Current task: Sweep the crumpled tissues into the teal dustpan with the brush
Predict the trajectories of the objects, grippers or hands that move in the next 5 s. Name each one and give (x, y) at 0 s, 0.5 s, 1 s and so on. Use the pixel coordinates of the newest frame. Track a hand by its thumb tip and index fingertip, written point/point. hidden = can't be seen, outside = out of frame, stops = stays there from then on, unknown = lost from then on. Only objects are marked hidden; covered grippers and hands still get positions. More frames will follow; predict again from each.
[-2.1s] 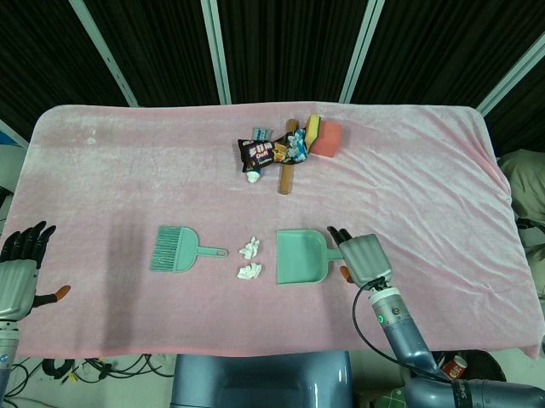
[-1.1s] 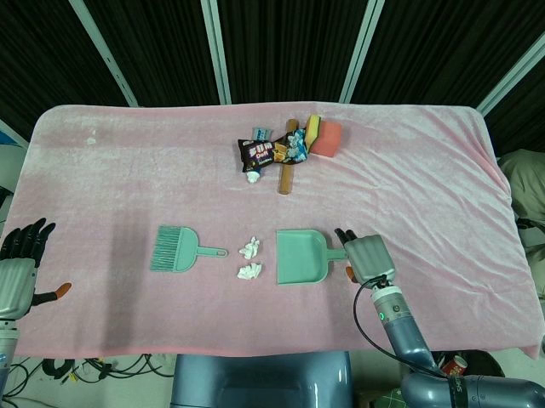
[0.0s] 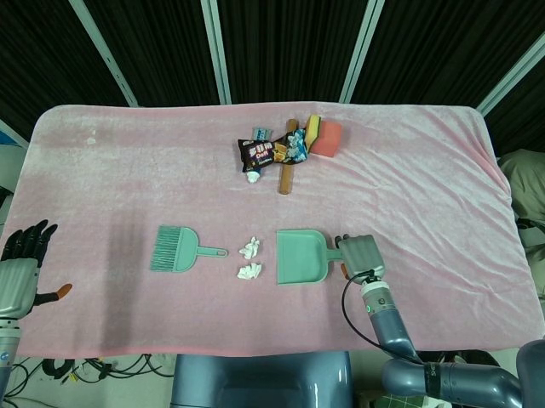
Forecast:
teal hand brush: (186, 249) (186, 249) (186, 249) (186, 249) (186, 249) (186, 249) (186, 252) (193, 254) (215, 254) (242, 256) (258, 259)
left robot hand: (71, 285)/(57, 224) (73, 283)/(60, 223) (101, 269)/(96, 218) (157, 246)/(165, 215) (196, 254)/(203, 233) (209, 258)/(213, 242) (212, 258)/(214, 246) (220, 259)/(220, 248) (241, 256)/(240, 245) (268, 254)/(265, 242) (283, 257)/(282, 245)

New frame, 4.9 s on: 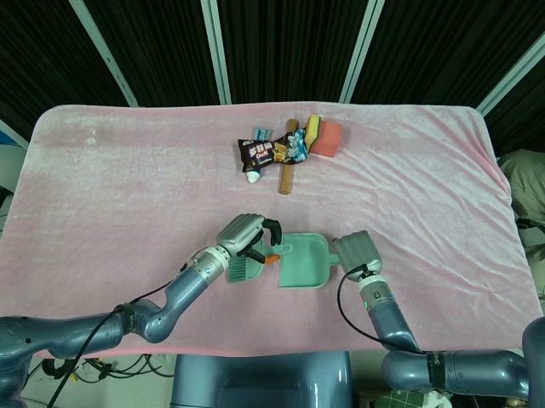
teal hand brush: (255, 258) (273, 262) (302, 253) (279, 258) (275, 267) (299, 263) (298, 252) (286, 251) (295, 259) (314, 263) (308, 254)
teal dustpan: (313, 260) (313, 263) (313, 264) (312, 266) (309, 269) stops
crumpled white tissue: hidden hidden (266, 279) (266, 279) hidden hidden (283, 272) (285, 276) (287, 280) (301, 286) (304, 286)
left robot hand: (279, 257)/(278, 245) (299, 260)/(297, 248) (327, 248)/(323, 236) (304, 251)/(301, 239) (299, 261)/(297, 248) (323, 258)/(319, 245) (322, 246)/(319, 233) (309, 244)/(306, 232) (318, 254)/(316, 241) (340, 258)/(337, 244) (332, 248)/(328, 235)
right robot hand: (342, 264)/(336, 248) (342, 268)/(336, 252) (343, 268)/(336, 252) (342, 272)/(335, 256) (339, 275)/(332, 258) (340, 276)/(333, 259) stops

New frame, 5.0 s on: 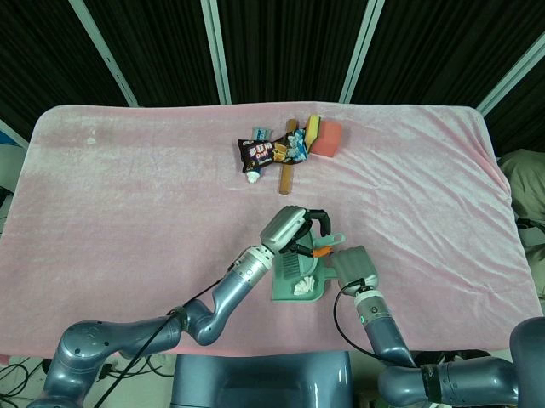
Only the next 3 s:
teal hand brush: (308, 254) (267, 233) (196, 237) (175, 244) stops
left robot hand: (332, 248)/(328, 235) (290, 229)/(288, 216) (221, 244)/(221, 231) (196, 250)/(200, 234) (188, 247)/(195, 225) (170, 247)/(175, 221) (160, 249)/(164, 218)
right robot hand: (339, 280)/(332, 263) (337, 280)/(330, 263) (338, 280)/(331, 263) (338, 279)/(331, 262) (339, 278)/(332, 260) (345, 275)/(336, 244) (353, 271)/(341, 235)

